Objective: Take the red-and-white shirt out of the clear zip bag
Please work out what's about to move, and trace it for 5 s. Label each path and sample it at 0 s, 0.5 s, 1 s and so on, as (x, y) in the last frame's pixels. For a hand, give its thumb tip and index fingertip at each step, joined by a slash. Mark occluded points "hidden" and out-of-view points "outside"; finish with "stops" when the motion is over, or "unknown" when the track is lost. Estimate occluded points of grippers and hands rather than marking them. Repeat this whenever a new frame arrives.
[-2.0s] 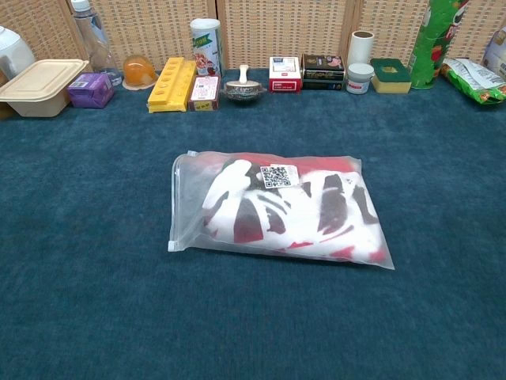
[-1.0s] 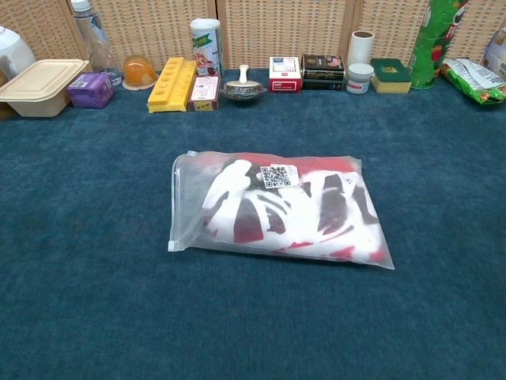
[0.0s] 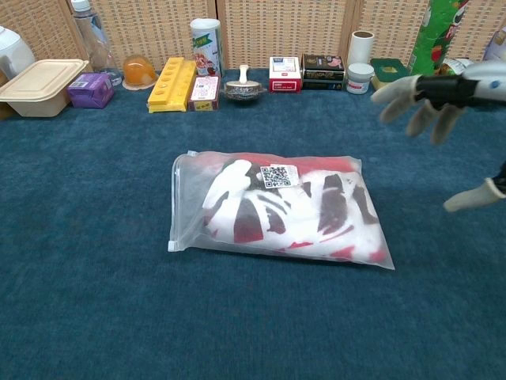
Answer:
clear zip bag: (277, 207) (277, 207) (276, 207) (274, 208) (263, 202) (258, 192) (244, 200) (230, 206) (225, 193) (226, 183) (226, 168)
red-and-white shirt: (288, 206) (288, 206) (287, 206) (284, 209) (270, 204) (265, 194) (254, 203) (242, 209) (237, 197) (238, 186) (239, 171)
left robot hand: outside outside outside outside outside outside outside (59, 98)/(86, 80) (118, 83)/(134, 89) (139, 84)/(150, 89) (123, 73)/(142, 78)
right robot hand: (446, 207)/(373, 99) (365, 219)/(297, 133) (331, 219)/(275, 149) (315, 224)/(272, 171) (289, 220)/(260, 174) (293, 211)/(263, 162) (297, 224)/(258, 164) (288, 229)/(247, 167) (288, 219)/(248, 155) (292, 210)/(255, 144) (296, 198)/(261, 133)

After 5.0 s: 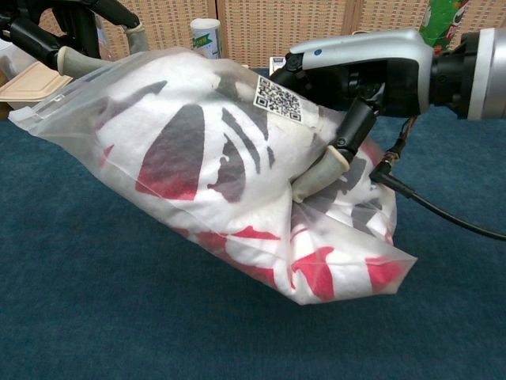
clear zip bag: (226, 168) (217, 163) (217, 151) (222, 143) (235, 150) (260, 166) (279, 193) (294, 209) (297, 208) (294, 206) (292, 207)
red-and-white shirt: (239, 171) (229, 167) (230, 155) (234, 146) (245, 152) (270, 168) (289, 195) (303, 210) (306, 209) (303, 207) (301, 208)
left robot hand: (123, 73)/(142, 78) (158, 73)/(185, 70) (152, 76)/(188, 75) (159, 79)/(193, 76) (164, 92)/(194, 89) (184, 120)/(203, 114) (210, 153)/(218, 144) (223, 169)/(228, 158) (224, 165)/(230, 153) stops
right robot hand: (296, 198)/(261, 133) (290, 199)/(256, 131) (291, 185)/(260, 120) (293, 175)/(265, 113) (296, 176)/(269, 118) (309, 185)/(283, 135) (333, 202)/(299, 153) (369, 193)/(324, 131) (417, 166)/(369, 98) (462, 167)/(410, 102) (478, 214)/(414, 155)

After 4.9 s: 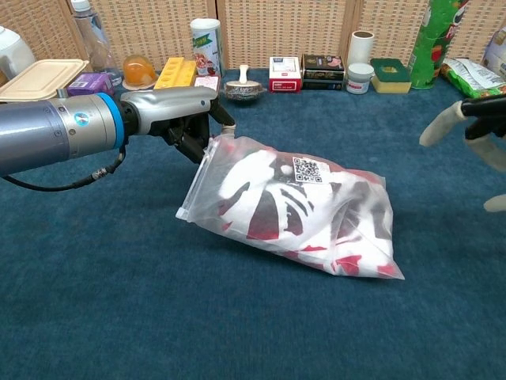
clear zip bag: (292, 207) (293, 208) (295, 211) (298, 214) (297, 216) (299, 217) (304, 216) (312, 207) (334, 193) (366, 176) (400, 170)
red-and-white shirt: (301, 207) (302, 209) (304, 211) (307, 214) (307, 216) (307, 217) (306, 215) (296, 202) (278, 184) (257, 168) (238, 164)
left robot hand: (221, 162)/(227, 151) (224, 165)/(229, 154) (227, 168)/(232, 158) (230, 173)/(235, 163) (228, 175)/(232, 166) (225, 176)/(230, 167) (221, 171)/(224, 162) (206, 150)/(204, 143) (185, 129)/(181, 123) (165, 109)/(162, 104) (155, 97)/(152, 91)
right robot hand: (485, 206)/(422, 142) (448, 245)/(383, 203) (445, 260)/(379, 219) (417, 270)/(367, 241) (401, 273)/(370, 256) (400, 273)/(386, 264) (410, 271)/(401, 264) (430, 256)/(422, 250) (458, 236)/(451, 230) (490, 214)/(486, 209) outside

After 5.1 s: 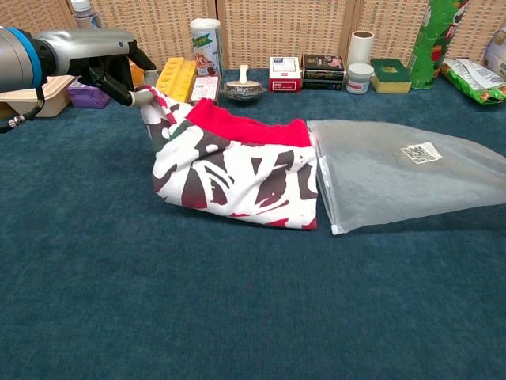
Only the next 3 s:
clear zip bag: (408, 173) (435, 182) (431, 187) stops
left robot hand: (153, 95)/(150, 89) (156, 97)/(153, 91) (131, 117)/(160, 65) (55, 88)/(79, 31) outside outside outside

